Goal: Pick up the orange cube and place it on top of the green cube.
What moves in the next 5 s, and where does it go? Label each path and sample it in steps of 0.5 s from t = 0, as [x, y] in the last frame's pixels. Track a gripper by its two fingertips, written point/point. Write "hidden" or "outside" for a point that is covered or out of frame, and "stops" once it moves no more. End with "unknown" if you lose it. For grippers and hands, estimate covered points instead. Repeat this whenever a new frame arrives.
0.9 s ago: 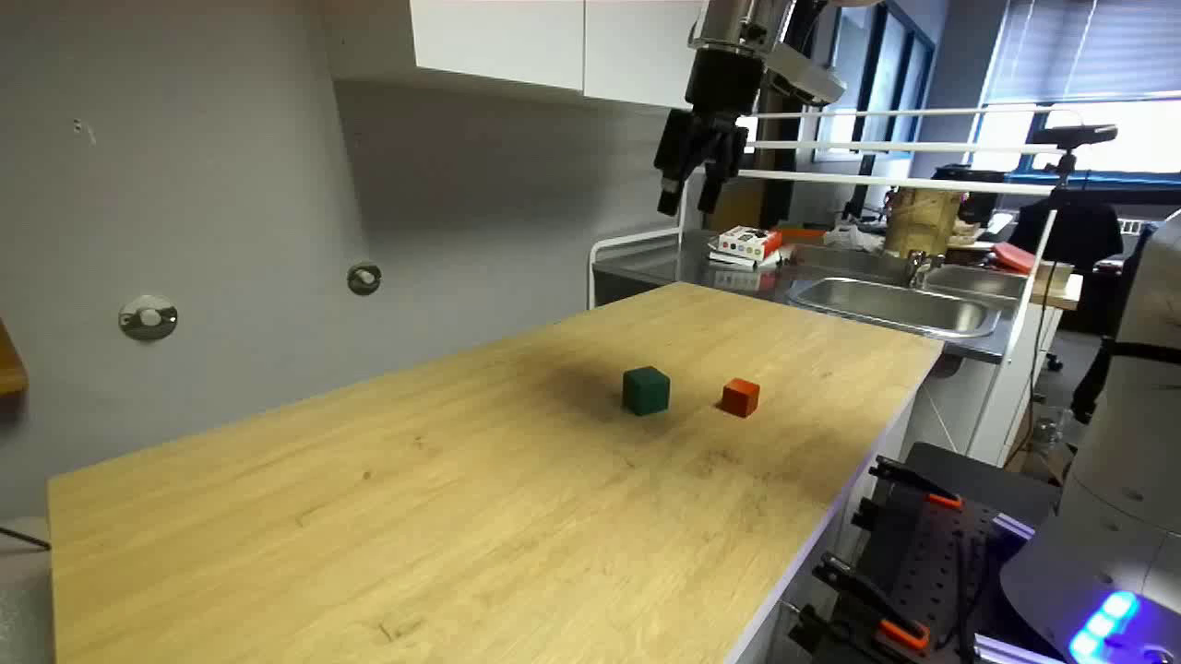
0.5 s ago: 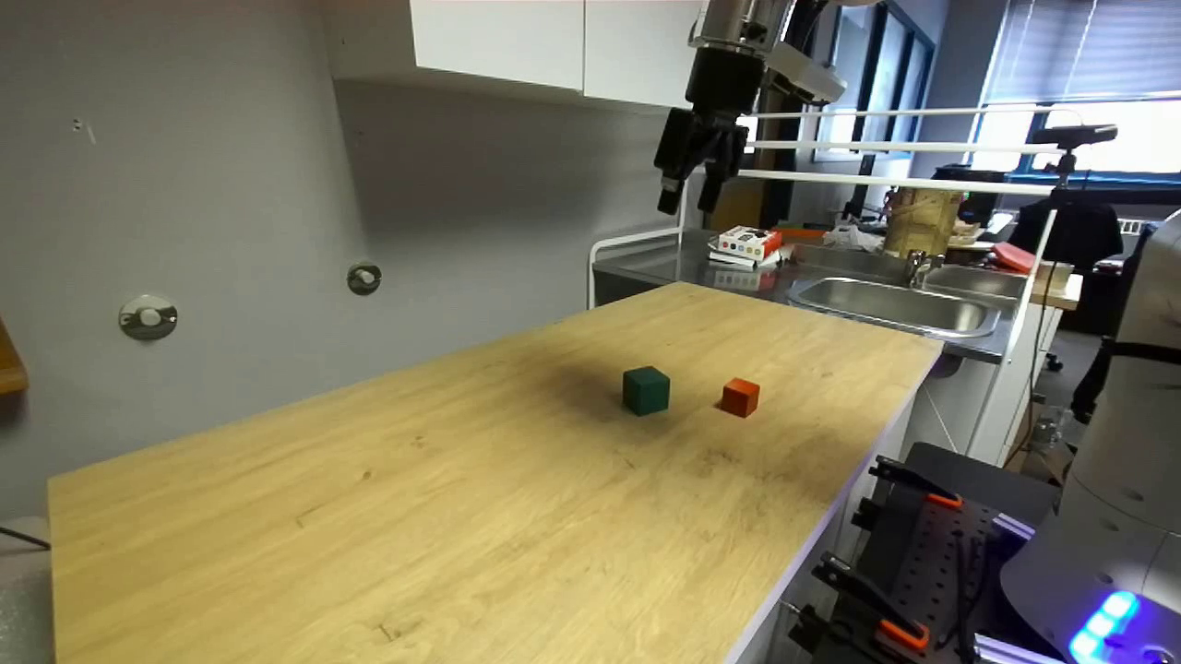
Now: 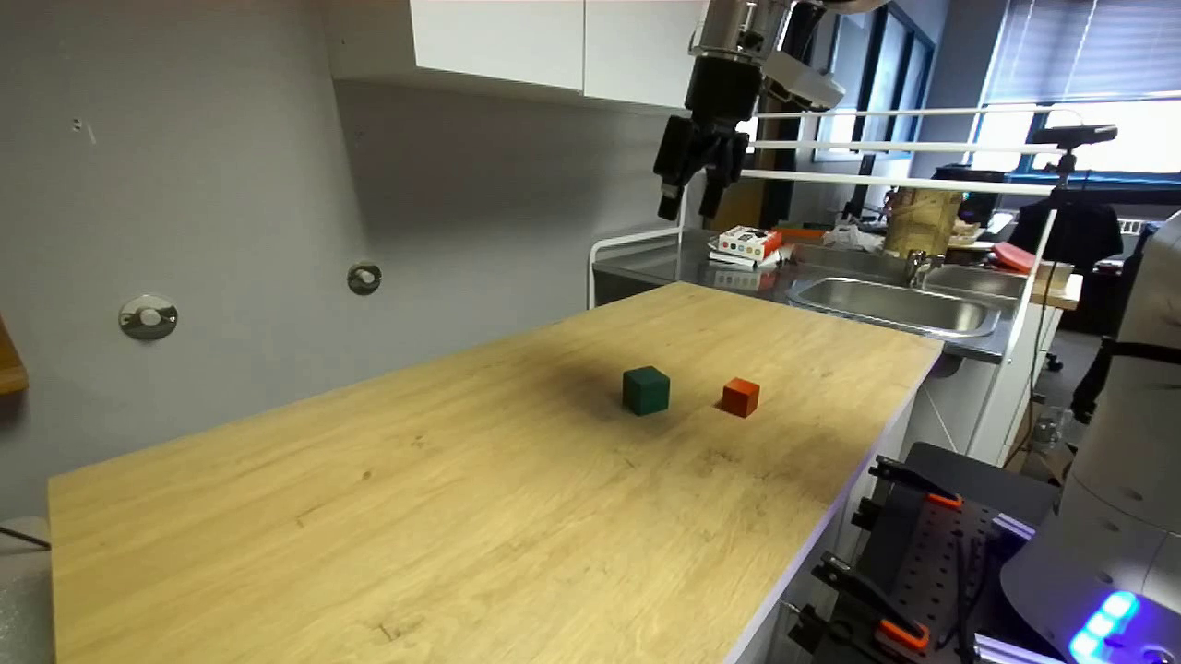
orange cube: [740, 397] [740, 397] [740, 397] [740, 397] [740, 397] [740, 394] [719, 369] [680, 338] [651, 337] [645, 350] [642, 362]
gripper: [705, 215]/[668, 218] [725, 261]/[684, 264] [737, 317]/[691, 316] [758, 368]/[708, 366] [772, 391]/[724, 390] [759, 401]/[735, 401] [733, 378]/[710, 379] [696, 343]/[672, 345] [667, 340]/[644, 344] [661, 356]/[638, 360] [661, 364]/[637, 370]

